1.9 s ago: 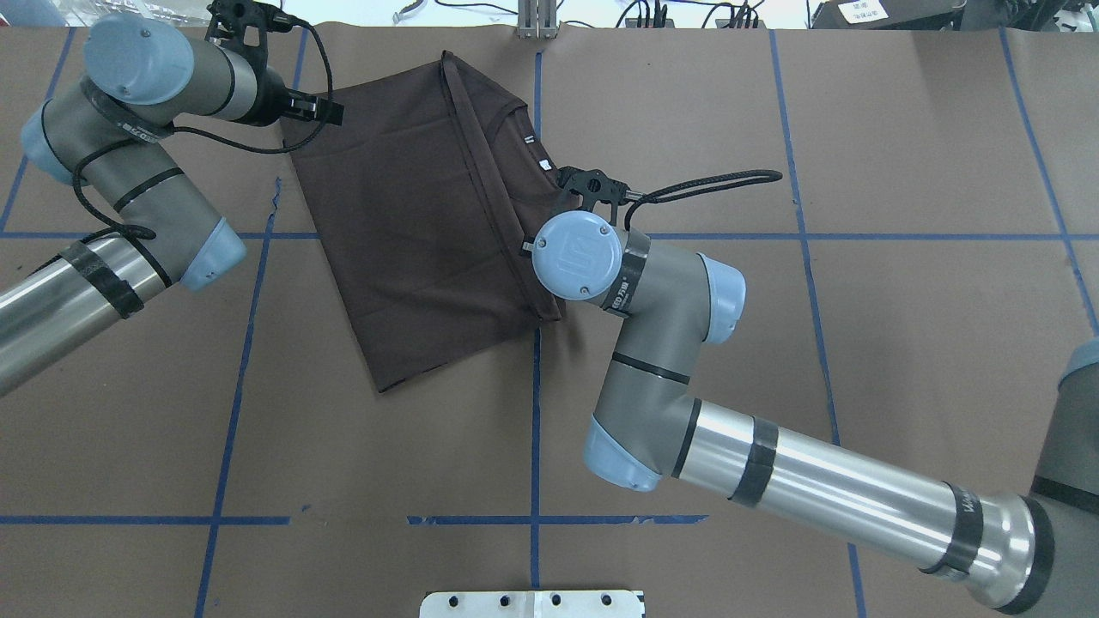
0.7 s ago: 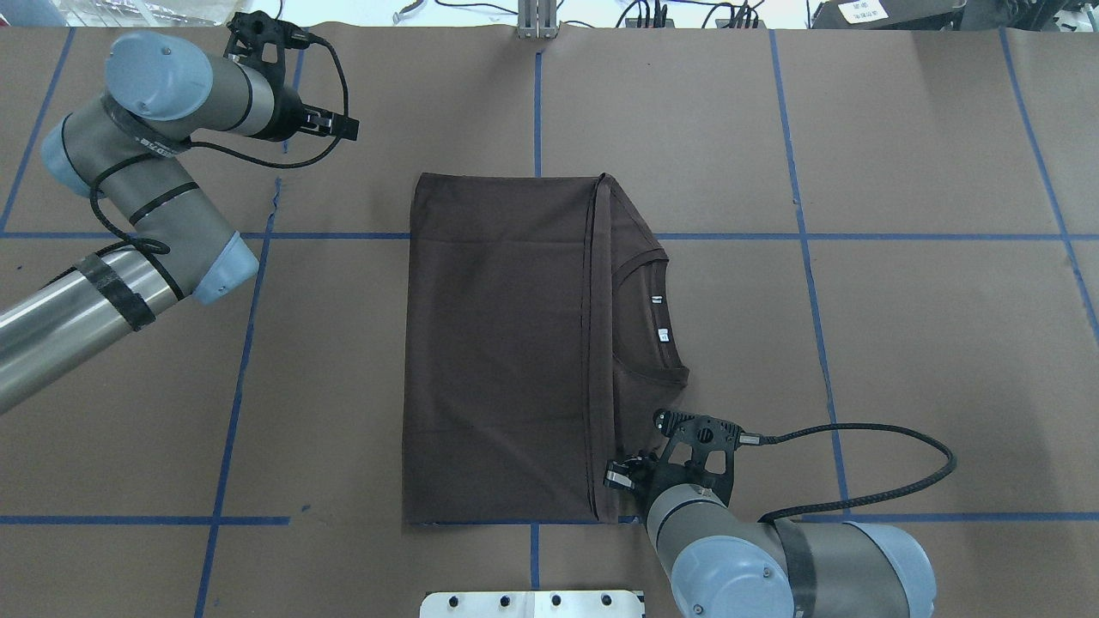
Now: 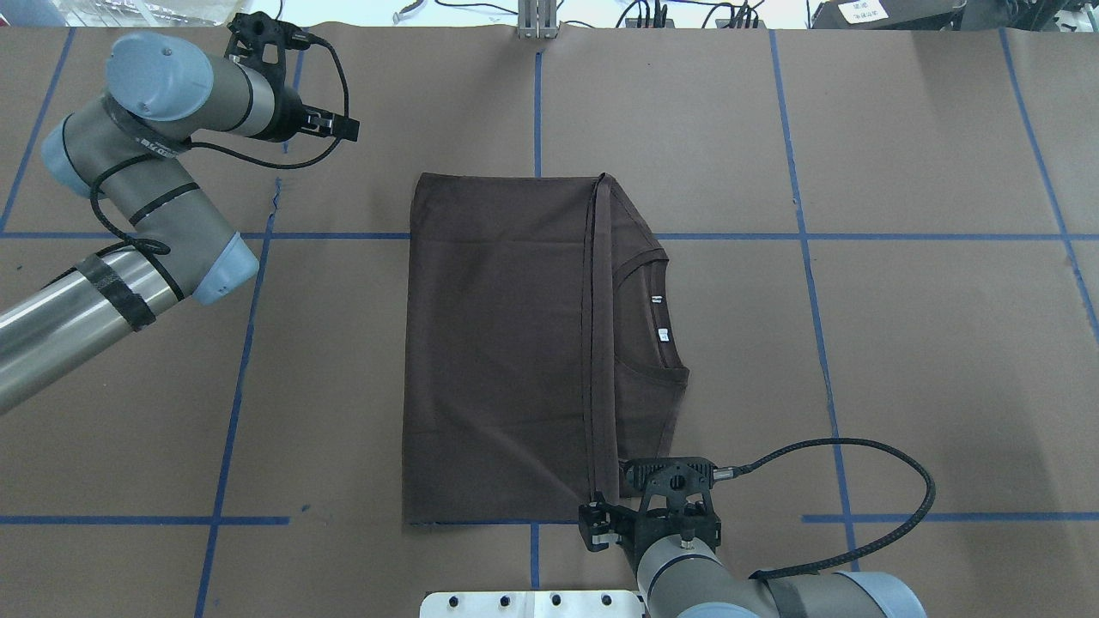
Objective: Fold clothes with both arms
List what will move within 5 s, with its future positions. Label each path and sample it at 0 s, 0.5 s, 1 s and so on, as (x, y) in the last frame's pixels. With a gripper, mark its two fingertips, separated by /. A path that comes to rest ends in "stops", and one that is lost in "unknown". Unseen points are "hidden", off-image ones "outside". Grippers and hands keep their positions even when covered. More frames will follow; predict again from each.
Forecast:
robot's left gripper: (299, 119)/(354, 133) (298, 120)/(354, 134) (298, 120)/(354, 134) (298, 121)/(353, 134) (297, 123)/(352, 136) (297, 123)/(352, 136) (297, 123)/(352, 136) (297, 123)/(352, 136) (299, 122)/(354, 136) (330, 150)/(386, 159) (349, 268)/(405, 266)
robot's right gripper: (603, 497)/(662, 494) (586, 532)/(640, 514) (589, 531)/(623, 516) (590, 529)/(616, 517) (598, 518)/(609, 513) (598, 508)/(598, 508) (610, 500)/(611, 500) (646, 517)/(646, 517) (632, 528)/(654, 524) (605, 491)/(674, 484) (642, 427)/(708, 433)

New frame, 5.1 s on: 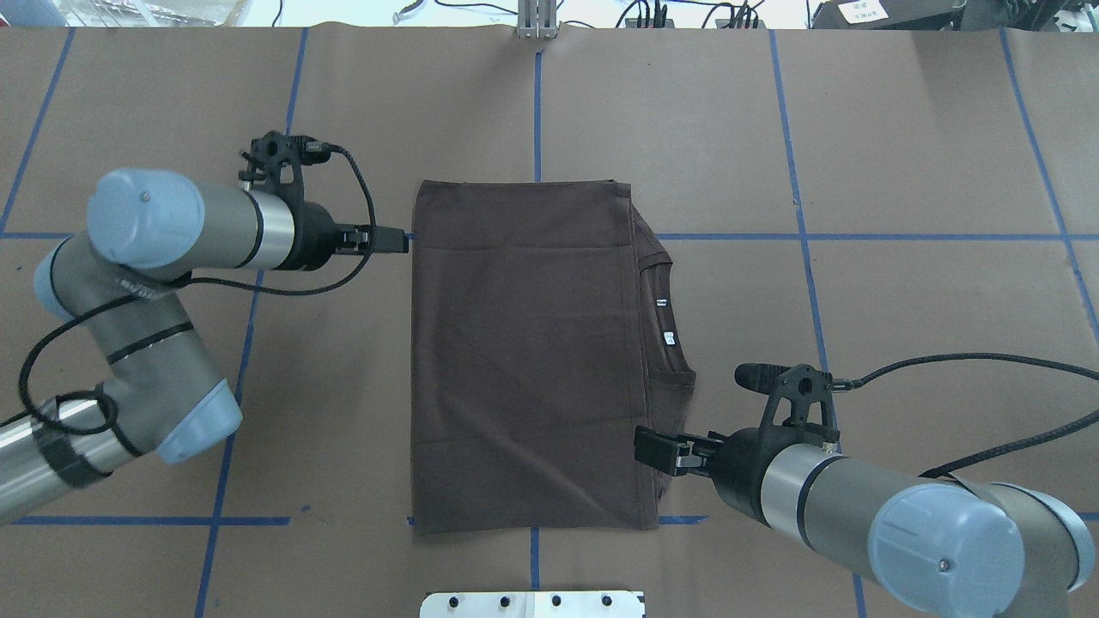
robot's left gripper: (348, 306)/(403, 300) (380, 376)/(422, 365) (363, 382)/(421, 376) (385, 420)/(414, 403) (394, 487)/(425, 469) (404, 512)/(434, 496) (417, 529)/(445, 514) (431, 519)/(432, 518) (438, 518)/(439, 517) (447, 518)/(448, 517) (449, 517)/(450, 516)
robot's right gripper: (647, 417)/(712, 424) (652, 403)/(716, 412) (654, 398)/(718, 408) (654, 398)/(718, 408) (655, 398)/(720, 408) (655, 398)/(720, 408) (656, 398)/(720, 408) (656, 398)/(720, 408) (643, 395)/(707, 414) (625, 422)/(686, 449) (624, 457)/(680, 480)

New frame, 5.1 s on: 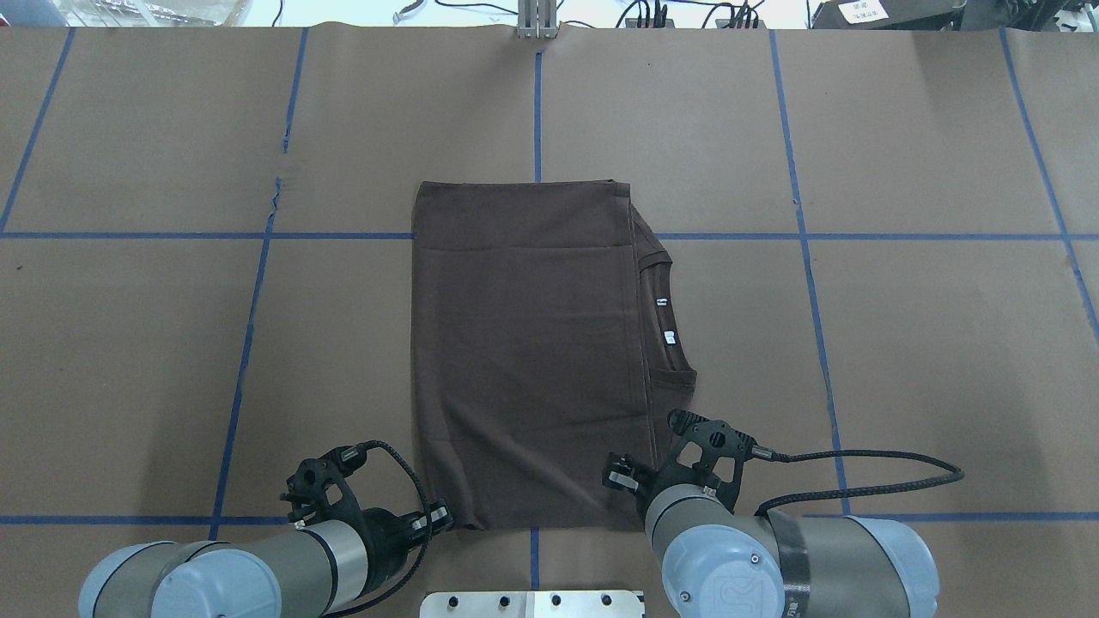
dark brown T-shirt: (541, 354) (541, 354) (541, 354) (541, 354) (544, 357) (542, 376) (536, 401) (531, 382) (529, 369) stops
robot's left gripper: (449, 517)/(450, 516) (448, 517)/(449, 516) (448, 517)/(449, 516) (449, 516)/(449, 516) (449, 516)/(450, 516) (446, 522)/(447, 521) (412, 544)/(413, 543) (415, 455)/(416, 455) (402, 353)/(403, 353) (410, 312)/(412, 311) (403, 300)/(404, 299)
robot's right gripper: (626, 463)/(680, 484) (631, 475)/(679, 492) (633, 483)/(677, 499) (643, 485)/(667, 494) (651, 487)/(653, 488) (644, 477)/(647, 478) (670, 503)/(673, 504) (647, 454)/(649, 455) (630, 368)/(633, 369) (614, 323)/(616, 324) (610, 311)/(612, 312)

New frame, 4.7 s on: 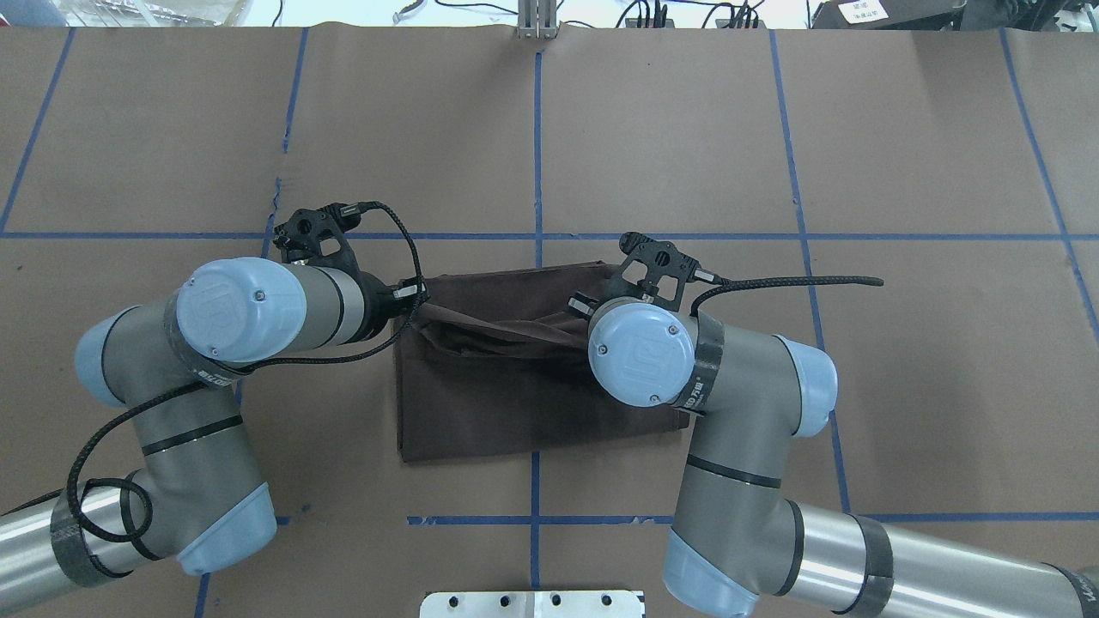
robot's left gripper: (407, 304)/(408, 303) (404, 299)/(405, 299) (392, 287)/(408, 283) (350, 267)/(410, 262) (349, 266)/(411, 261) (350, 267)/(412, 261) (359, 271)/(420, 265) (397, 311)/(459, 303) (415, 345)/(478, 342) (410, 345)/(472, 345) (405, 307)/(466, 306)
robot's right gripper: (611, 315)/(613, 316) (611, 311)/(613, 312) (583, 300)/(613, 310) (530, 314)/(593, 331) (527, 325)/(590, 333) (558, 282)/(619, 288) (575, 233)/(636, 242) (563, 222)/(625, 232) stops

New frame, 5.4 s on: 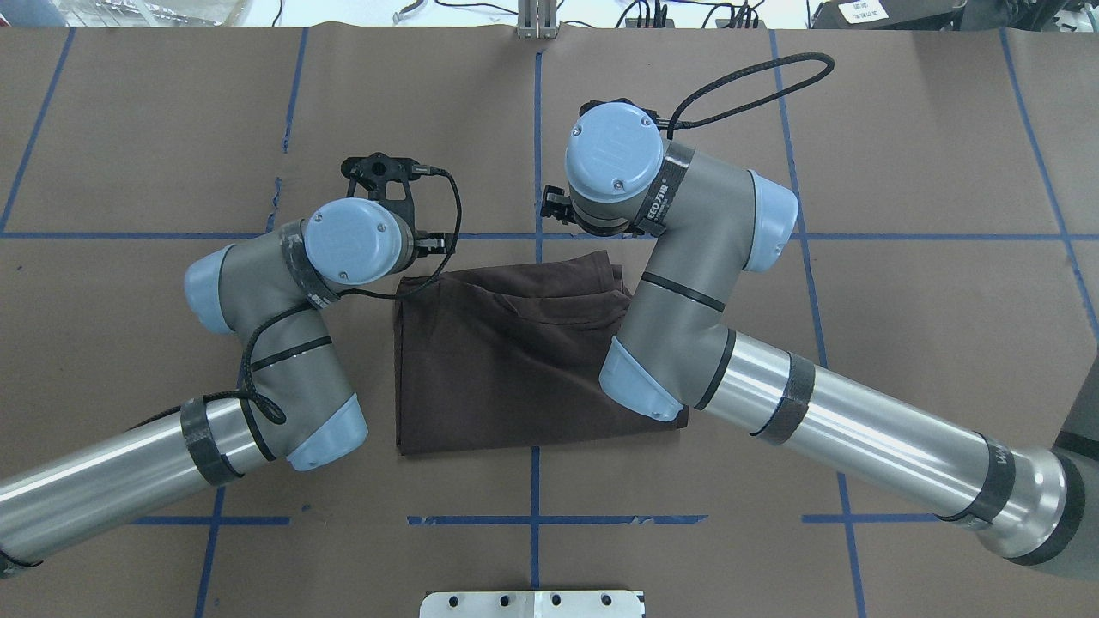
robot's left gripper: (374, 245)/(436, 246) (363, 209)/(427, 214) stops
robot's right gripper: (569, 218)/(632, 229) (561, 239)/(622, 254) (581, 289)/(610, 295) (592, 294)/(621, 299) (607, 293)/(607, 293) (614, 281)/(614, 281) (603, 277)/(615, 280) (591, 281)/(618, 291) (585, 286)/(612, 296) (589, 290)/(615, 299) (588, 300)/(613, 309)

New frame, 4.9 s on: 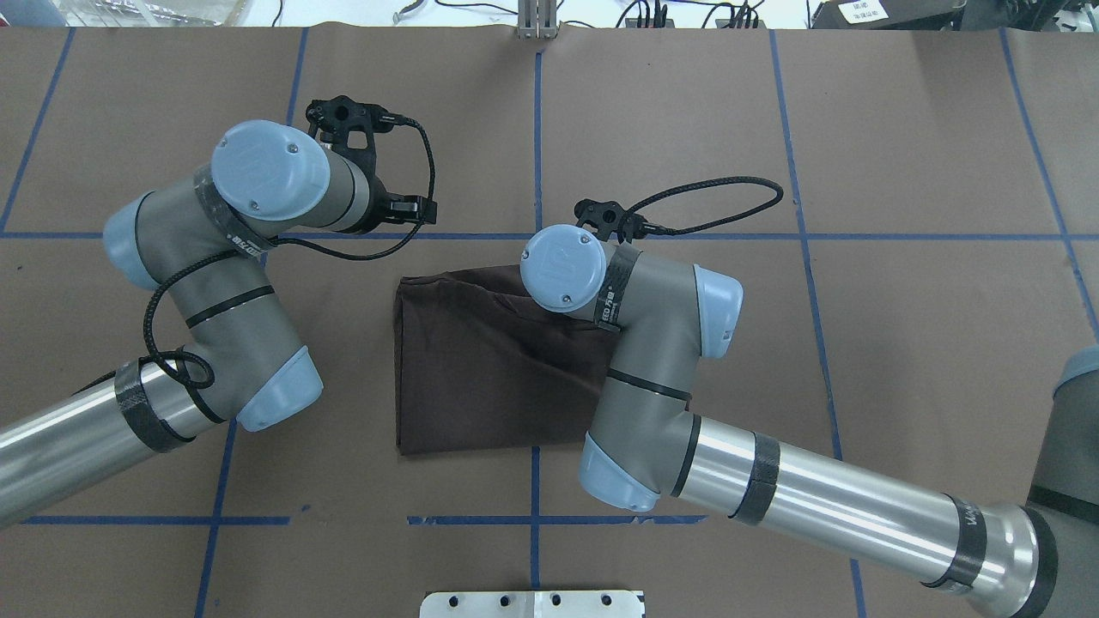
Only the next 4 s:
dark brown T-shirt: (531, 357) (533, 355) (538, 350) (558, 334) (579, 319) stops
robot's left gripper: (358, 210)/(421, 216) (357, 210)/(421, 216) (356, 212)/(419, 218) (355, 213)/(418, 218) (356, 212)/(419, 218) (361, 221)/(424, 227) (318, 236)/(384, 247) (143, 205)/(213, 234) outside/(25, 223)
robot's right gripper: (589, 297)/(616, 306) (595, 301)/(600, 303) (612, 270)/(612, 270) (631, 261)/(631, 261) (647, 248)/(648, 248) (625, 215)/(664, 225) (674, 200)/(743, 206) (929, 221)/(1008, 207) outside

